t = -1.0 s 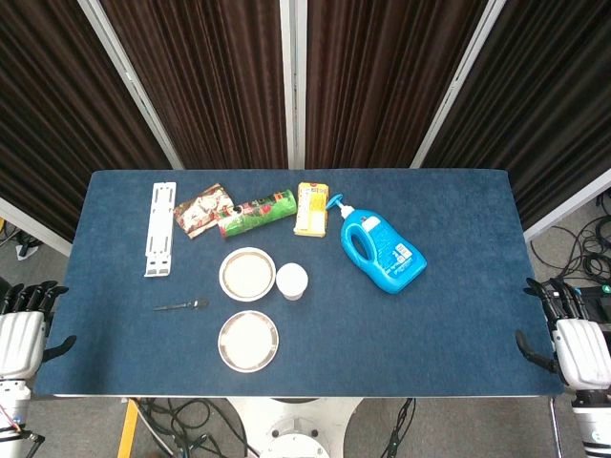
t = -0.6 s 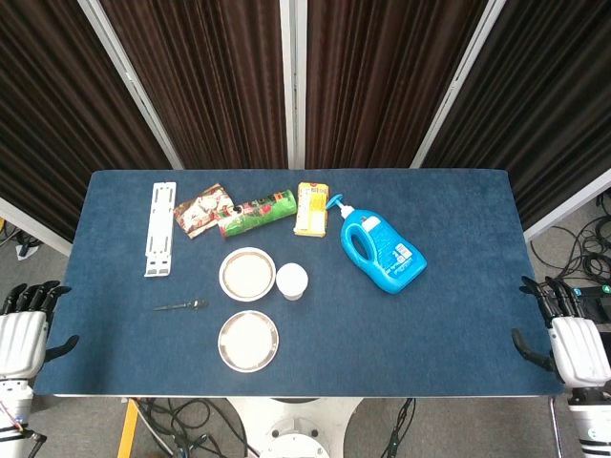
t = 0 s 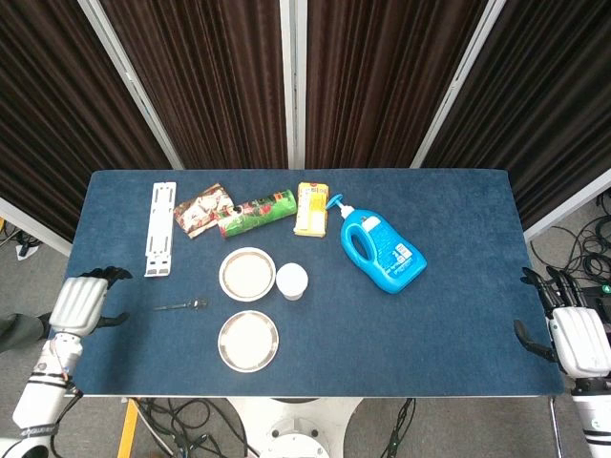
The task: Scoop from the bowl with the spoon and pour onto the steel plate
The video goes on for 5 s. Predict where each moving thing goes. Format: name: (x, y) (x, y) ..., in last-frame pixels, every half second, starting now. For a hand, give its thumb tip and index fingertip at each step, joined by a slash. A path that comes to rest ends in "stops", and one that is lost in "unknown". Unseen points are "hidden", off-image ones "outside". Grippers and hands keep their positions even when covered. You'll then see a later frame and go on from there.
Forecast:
metal spoon: (183, 305) (183, 305) (183, 305) (183, 305) (183, 305) (182, 306) (178, 301) (191, 276) (208, 258) (222, 261) (230, 270)
left robot hand: (128, 315)/(132, 277) (168, 308)/(168, 289) (172, 313)/(173, 301) (173, 313)/(173, 302) (173, 312)/(173, 302) (171, 311)/(170, 303) (166, 305)/(166, 296) (177, 276)/(179, 267) (196, 258)/(199, 249) (213, 261)/(218, 252) (222, 269)/(228, 261)
right robot hand: (516, 322)/(521, 279) (516, 321)/(521, 279) (516, 321)/(522, 280) (517, 322)/(522, 281) (518, 323)/(522, 282) (517, 323)/(522, 283) (518, 323)/(523, 283) (521, 322)/(525, 282) (525, 323)/(531, 283) (528, 324)/(534, 284) (531, 326)/(537, 286)

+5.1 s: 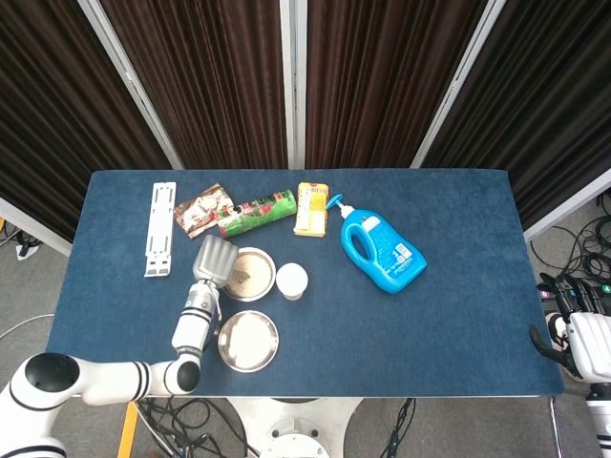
metal spoon: (232, 272) (236, 272) (231, 266) (249, 260) (270, 264) (274, 265) (274, 268) (273, 272) (256, 293) (238, 328) (248, 340)
left robot hand: (223, 271)/(229, 263) (220, 270)/(222, 261) (215, 269)/(217, 258) (234, 260)/(236, 250) (257, 261)/(260, 252) (265, 263)/(271, 255) (269, 266)/(278, 255) (266, 268)/(276, 256) (245, 288)/(253, 277) (227, 324)/(234, 310) (216, 326)/(224, 300)

